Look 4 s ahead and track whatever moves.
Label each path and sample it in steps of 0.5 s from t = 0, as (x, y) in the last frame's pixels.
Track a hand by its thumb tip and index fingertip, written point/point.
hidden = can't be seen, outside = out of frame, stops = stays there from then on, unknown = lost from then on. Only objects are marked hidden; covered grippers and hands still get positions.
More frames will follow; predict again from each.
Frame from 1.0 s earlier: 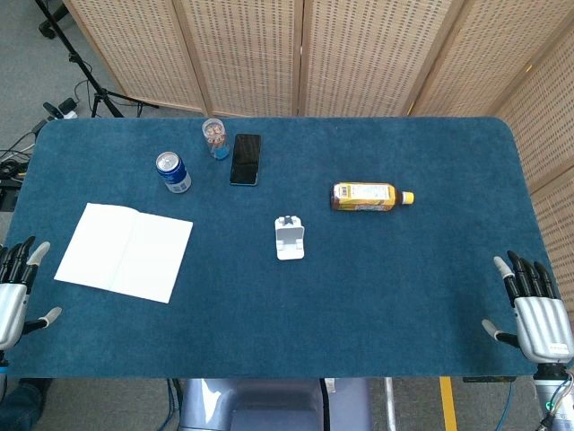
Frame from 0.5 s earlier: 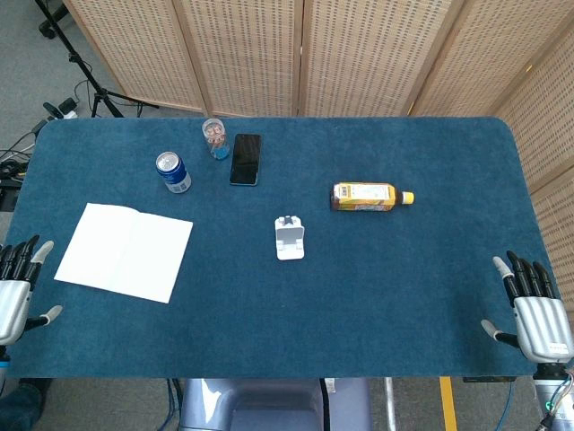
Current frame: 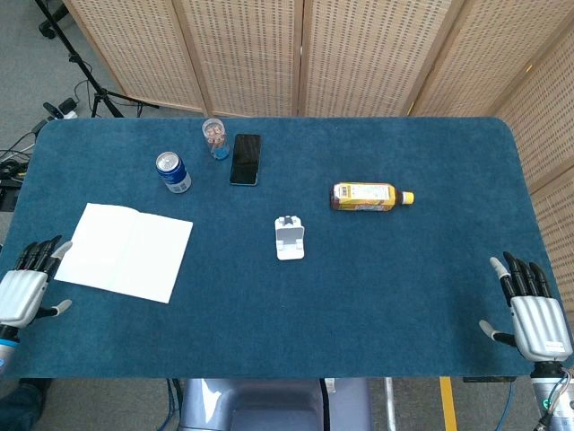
white notebook with yellow spine: (125, 252) (125, 252) (125, 252) (125, 252) (125, 252) (128, 247) (135, 238) (159, 240) (165, 245)
left robot hand: (70, 302)/(71, 242) (79, 295)/(85, 243) (87, 290)/(96, 241) (83, 289)/(92, 239) (84, 286)/(94, 236) (82, 279)/(94, 232) (86, 270)/(106, 227) (108, 271)/(147, 243) (118, 278)/(160, 258)
right robot hand: (481, 321)/(492, 259) (481, 321)/(492, 258) (483, 321)/(495, 257) (484, 321)/(499, 256) (487, 320)/(502, 256) (488, 320)/(504, 256) (488, 321)/(503, 257) (490, 320)/(508, 256) (491, 320)/(509, 255)

